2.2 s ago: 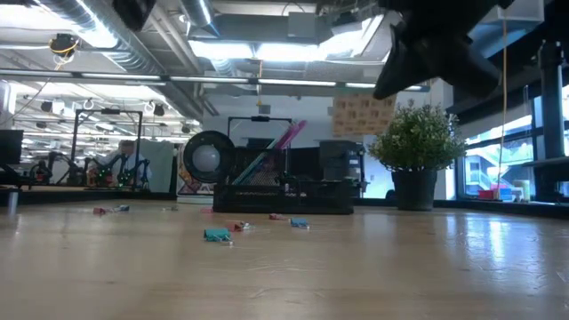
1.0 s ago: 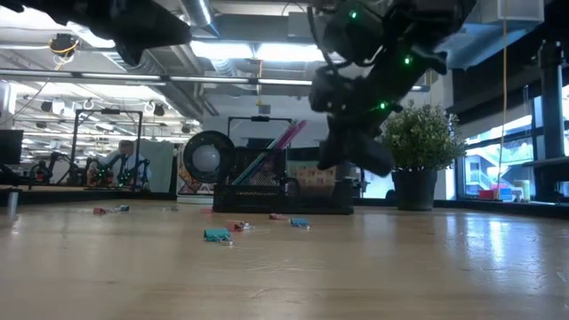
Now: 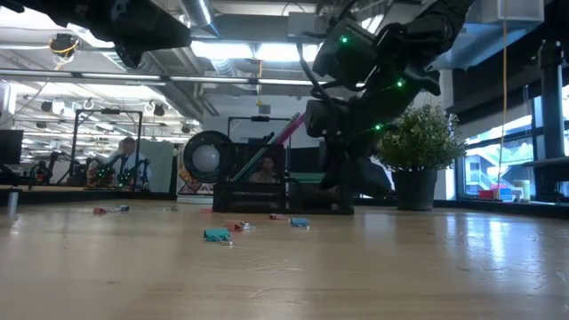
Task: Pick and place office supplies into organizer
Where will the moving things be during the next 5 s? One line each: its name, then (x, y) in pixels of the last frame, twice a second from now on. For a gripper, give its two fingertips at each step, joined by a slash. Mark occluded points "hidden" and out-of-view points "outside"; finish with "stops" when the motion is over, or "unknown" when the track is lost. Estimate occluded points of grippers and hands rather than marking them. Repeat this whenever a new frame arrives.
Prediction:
green sticky note pad with brown backing: (314, 183) (316, 180) (320, 205) stops
robot's left gripper: (193, 40)/(192, 35) (193, 41)/(192, 35) (192, 43)/(191, 37) (192, 43)/(191, 37) (195, 49)/(192, 36) (240, 101)/(234, 93) (281, 162)/(274, 162) (277, 209)/(271, 213) (277, 209)/(269, 211) (282, 215)/(273, 218) (273, 226)/(264, 229)
robot's right gripper: (323, 189)/(321, 182) (324, 186)/(322, 175) (321, 183)/(319, 174) (283, 112)/(281, 112) (350, 57)/(346, 64) (377, 94)/(376, 100) stops

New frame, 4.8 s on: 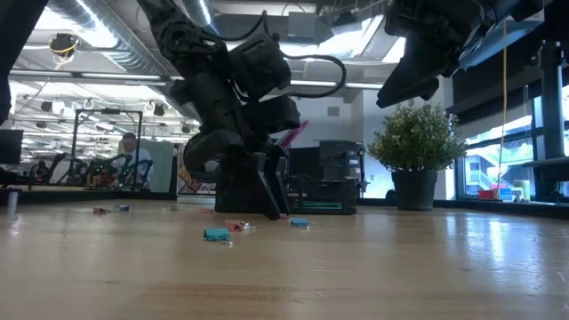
pink binder clip: (282, 217) (281, 217) (281, 217) (283, 217) (268, 171) (257, 178) hidden hidden hidden hidden hidden
robot's left gripper: (282, 221)/(273, 224) (273, 227)/(265, 229) (272, 227)/(266, 229) (278, 223)/(274, 224) (266, 166)/(265, 167) (255, 177)/(255, 179) (253, 174)/(253, 179) (256, 177)/(250, 177) (240, 170)/(237, 159) (244, 131)/(251, 116) (223, 166)/(231, 153)

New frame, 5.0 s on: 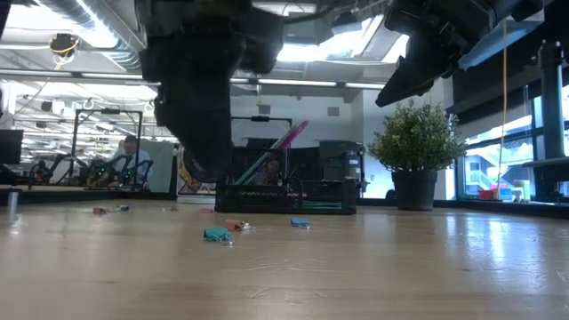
red binder clip: (238, 228) (238, 228) (222, 228) (207, 229) (194, 230) stops
robot's left gripper: (223, 166)/(231, 153) (225, 170)/(240, 163) (232, 193)/(248, 189) (222, 226)/(239, 225) (219, 227)/(237, 227) (218, 226)/(238, 226) (210, 237)/(225, 238) (209, 237)/(219, 239) stops

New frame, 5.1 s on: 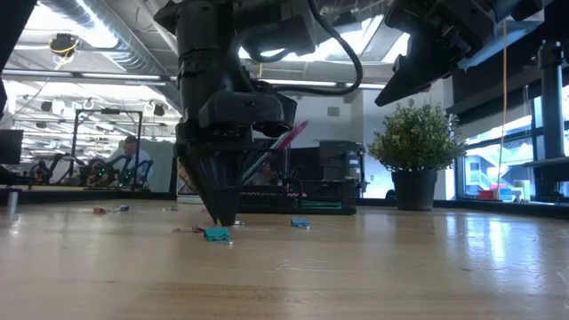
pale yellow binder clip: (227, 222) (229, 222) (232, 222) (238, 201) (243, 180) (243, 180) hidden hidden hidden hidden hidden
robot's left gripper: (213, 236)/(218, 239) (217, 236)/(219, 238) (224, 235)/(222, 237) (233, 215)/(231, 218) (246, 163)/(246, 166) (248, 164)/(249, 167) (247, 167)/(249, 170) (222, 168)/(225, 171) (184, 161)/(185, 163) (170, 179)/(169, 179) (176, 185)/(175, 188)

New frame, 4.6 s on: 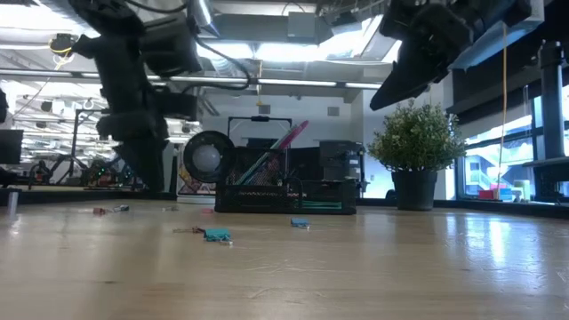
small yellowish binder clip: (172, 209) (172, 209) (172, 209) (172, 209) (172, 209) (176, 203) (197, 178) (223, 159) (232, 168) hidden hidden
robot's left gripper: (162, 188)/(160, 189) (176, 187)/(176, 189) (181, 197)/(179, 199) (170, 215)/(167, 218) (167, 216)/(165, 218) (168, 216)/(167, 217) (204, 169)/(204, 168) (232, 153)/(233, 152) (237, 170)/(238, 170) (235, 180)/(236, 180) (234, 180)/(237, 179)

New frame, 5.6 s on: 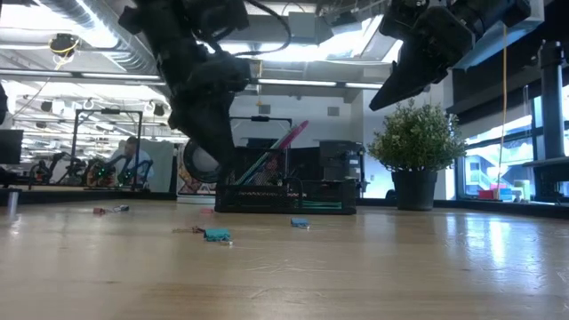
pink binder clip: (207, 211) (207, 211) (207, 211) (207, 211) (207, 211) (206, 211) (205, 211) (204, 211) (199, 211) (215, 197) (237, 180)
robot's left gripper: (224, 159)/(232, 156) (230, 156)/(239, 149) (205, 163)/(219, 161) (202, 200)/(219, 202) (197, 212)/(215, 215) (192, 215)/(208, 218) (190, 218)/(203, 220) (191, 220)/(201, 221) (195, 216)/(202, 216) (215, 185)/(222, 185) (246, 171)/(252, 170)

